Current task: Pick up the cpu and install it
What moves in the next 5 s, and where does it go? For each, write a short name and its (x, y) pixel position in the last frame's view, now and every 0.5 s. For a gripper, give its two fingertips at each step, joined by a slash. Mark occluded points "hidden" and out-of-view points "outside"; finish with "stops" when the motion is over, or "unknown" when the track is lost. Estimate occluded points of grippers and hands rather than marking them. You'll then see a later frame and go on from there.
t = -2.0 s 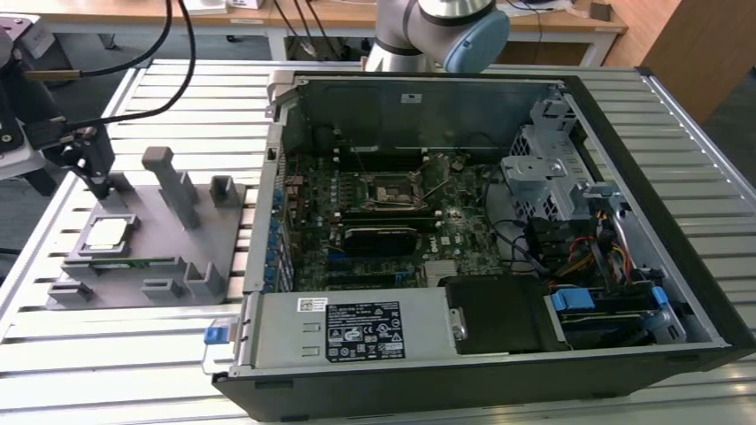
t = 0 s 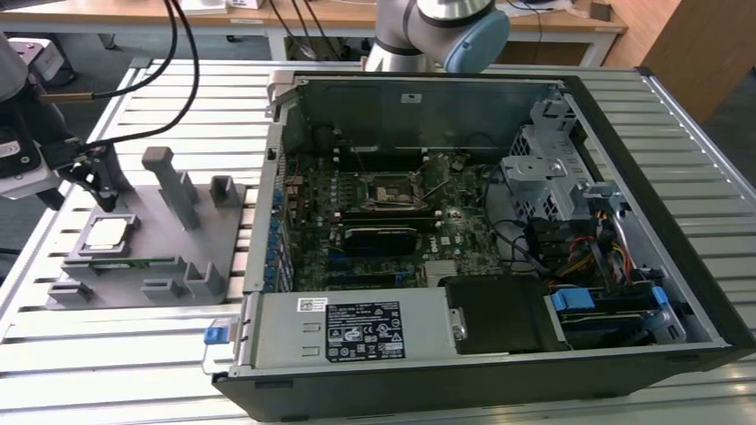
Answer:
gripper: (109, 215)/(63, 215) (110, 218)/(64, 217) (116, 220)/(60, 220) (120, 224)/(61, 223) (123, 227)/(64, 227) (123, 228)/(65, 227) (123, 229)/(65, 228) (125, 232)/(68, 231) (128, 235)/(71, 234) stops

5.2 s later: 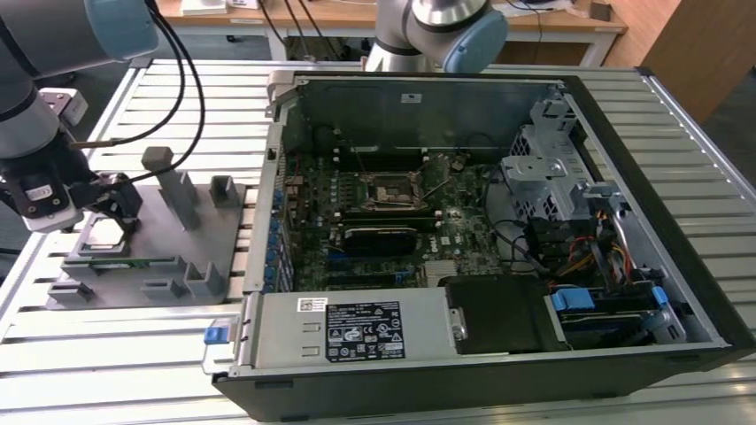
gripper: (129, 238)/(74, 238) (130, 239)/(75, 238) (129, 239)/(81, 239) (128, 239)/(84, 239) (127, 239)/(89, 239) (127, 241)/(90, 241) (127, 241)/(90, 241) (129, 241)/(86, 242) (129, 242)/(87, 242) stops

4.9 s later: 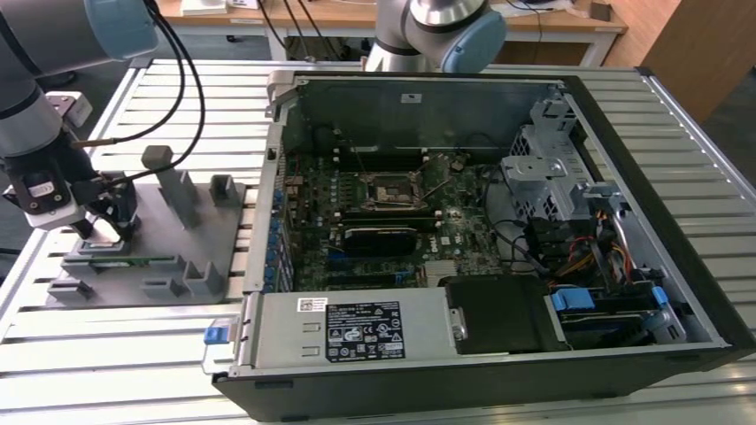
silver square CPU: (106, 233) (106, 233) (106, 231) (104, 228) (103, 226) (102, 226) (101, 224) (99, 222) (97, 220) stops
gripper: (125, 243)/(92, 243) (125, 243)/(92, 243) (125, 242)/(92, 242) (123, 240)/(90, 240) (122, 239)/(89, 239) (122, 238)/(88, 238) (121, 237)/(87, 237) (119, 235)/(86, 235) (118, 233)/(84, 233) stops

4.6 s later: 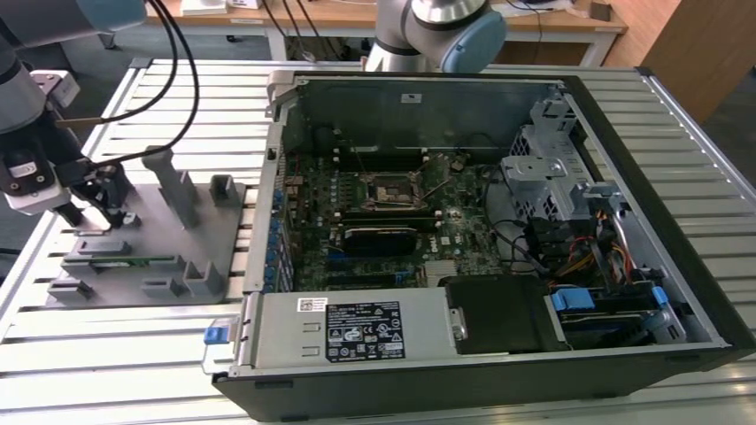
silver square CPU: (94, 217) (93, 215) (91, 213) (90, 212) (90, 211) (89, 210) (88, 210) stops

